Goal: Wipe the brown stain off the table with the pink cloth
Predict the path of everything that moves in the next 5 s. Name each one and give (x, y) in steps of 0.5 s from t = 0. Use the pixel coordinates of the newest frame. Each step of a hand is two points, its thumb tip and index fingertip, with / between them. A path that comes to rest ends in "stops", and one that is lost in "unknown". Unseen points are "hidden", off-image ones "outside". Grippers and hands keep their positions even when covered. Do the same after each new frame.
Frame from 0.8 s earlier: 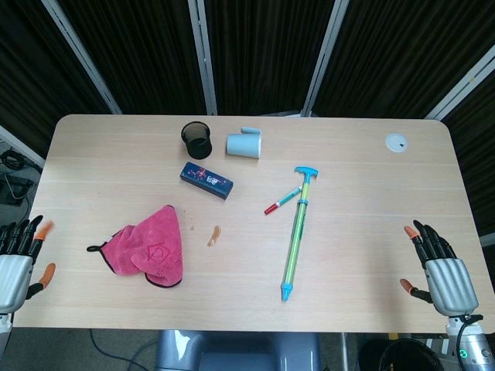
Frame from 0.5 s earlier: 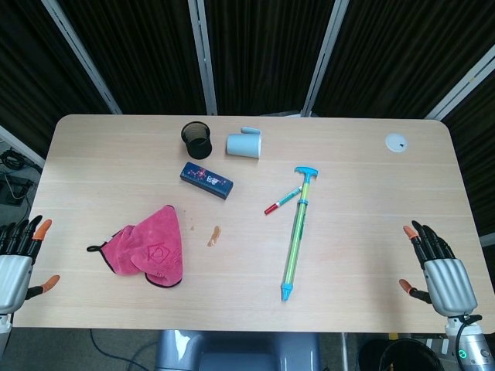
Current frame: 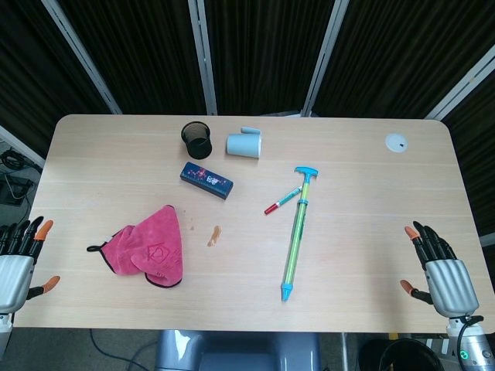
pink cloth: (148, 247) (148, 247) (148, 247) (148, 247) (148, 247) (157, 245) (173, 240) (193, 235) (222, 234) (208, 228) (170, 218)
left robot hand: (60, 277)/(52, 221) (61, 279)/(58, 223) (88, 275)/(97, 224) (120, 267)/(134, 220) (130, 260)/(145, 216) (156, 249)/(169, 216) (172, 240)/(181, 215) (192, 232)/(199, 213) (224, 232)/(233, 212) (207, 229)/(214, 210) (165, 218)/(170, 199)

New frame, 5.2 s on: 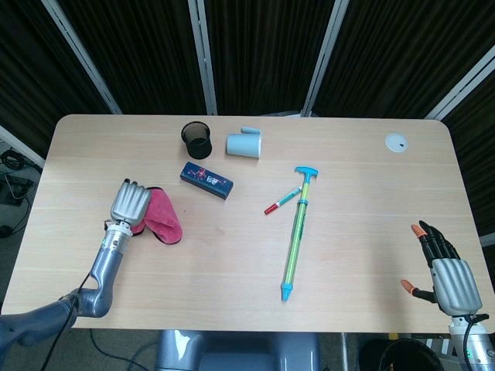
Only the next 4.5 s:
pink cloth: (152, 215) (188, 231) (223, 237) (216, 226) (165, 211) (124, 197) (120, 196) (117, 227) (130, 245) (134, 247)
left robot hand: (147, 213)/(150, 194) (194, 228)/(201, 210) (230, 235)/(237, 216) (215, 224)/(222, 205) (160, 209)/(163, 189) (116, 196)/(118, 175) (107, 200)/(109, 174) (105, 226)/(112, 188) (92, 237)/(91, 190) (71, 254)/(62, 199)

